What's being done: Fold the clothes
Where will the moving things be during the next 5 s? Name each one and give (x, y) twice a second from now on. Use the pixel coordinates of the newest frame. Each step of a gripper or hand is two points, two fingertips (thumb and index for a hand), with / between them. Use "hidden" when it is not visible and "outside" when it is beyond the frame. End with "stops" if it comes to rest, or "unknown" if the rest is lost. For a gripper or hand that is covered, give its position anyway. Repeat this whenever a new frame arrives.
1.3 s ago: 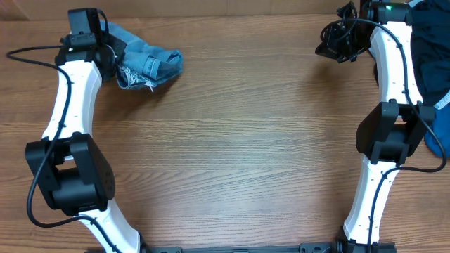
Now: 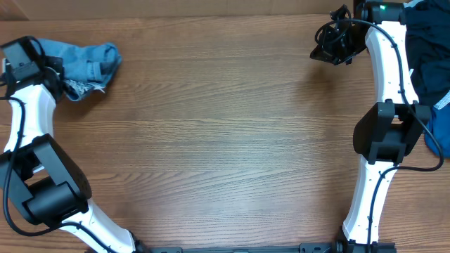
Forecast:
folded blue denim shorts: (78, 67) (75, 67) (79, 74) (81, 81) (80, 81) (84, 78) stops
robot's left gripper: (48, 70)/(48, 69) (63, 85)/(63, 84) (80, 114)/(78, 83) (54, 106)/(59, 71) (64, 52)/(64, 52) (108, 65)/(108, 65) (84, 65)/(84, 65) (48, 86)/(48, 86) (71, 92)/(71, 92) (66, 73)/(66, 73) (113, 49)/(113, 49)
robot's right gripper: (310, 57)/(310, 57) (298, 56)/(298, 56) (296, 56)/(296, 56) (296, 56)/(296, 56) (296, 58)/(296, 58) (296, 61)/(296, 61) (296, 61)/(296, 62) (296, 63)/(296, 63) (296, 65)/(296, 65) (306, 59)/(307, 59) (348, 31)/(348, 31)

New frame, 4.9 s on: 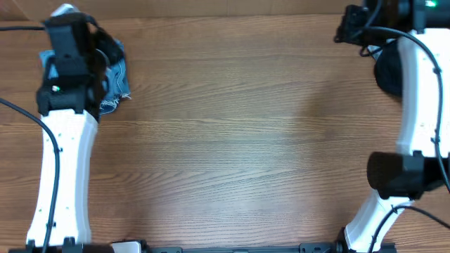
folded blue denim shorts: (84, 79) (84, 79) (84, 79) (84, 79) (84, 79) (84, 79) (84, 79) (84, 79) (84, 79) (84, 78) (63, 119)
human hand: outside outside outside outside outside outside outside outside outside (43, 133)/(49, 148) (75, 91)/(71, 110)
robot's left gripper: (102, 43)/(102, 43) (129, 63)/(129, 63) (134, 71)/(167, 63) (137, 88)/(170, 79) (124, 107)/(161, 101) (119, 152)/(155, 147) (120, 155)/(156, 152) stops
robot's right gripper: (340, 32)/(340, 32) (362, 47)/(362, 47) (332, 84)/(369, 88) (332, 84)/(369, 88) (331, 84)/(369, 89) (332, 84)/(369, 88) (332, 84)/(370, 89) (332, 84)/(370, 89) (332, 85)/(370, 89) (351, 120)/(398, 122) (337, 143)/(376, 145)

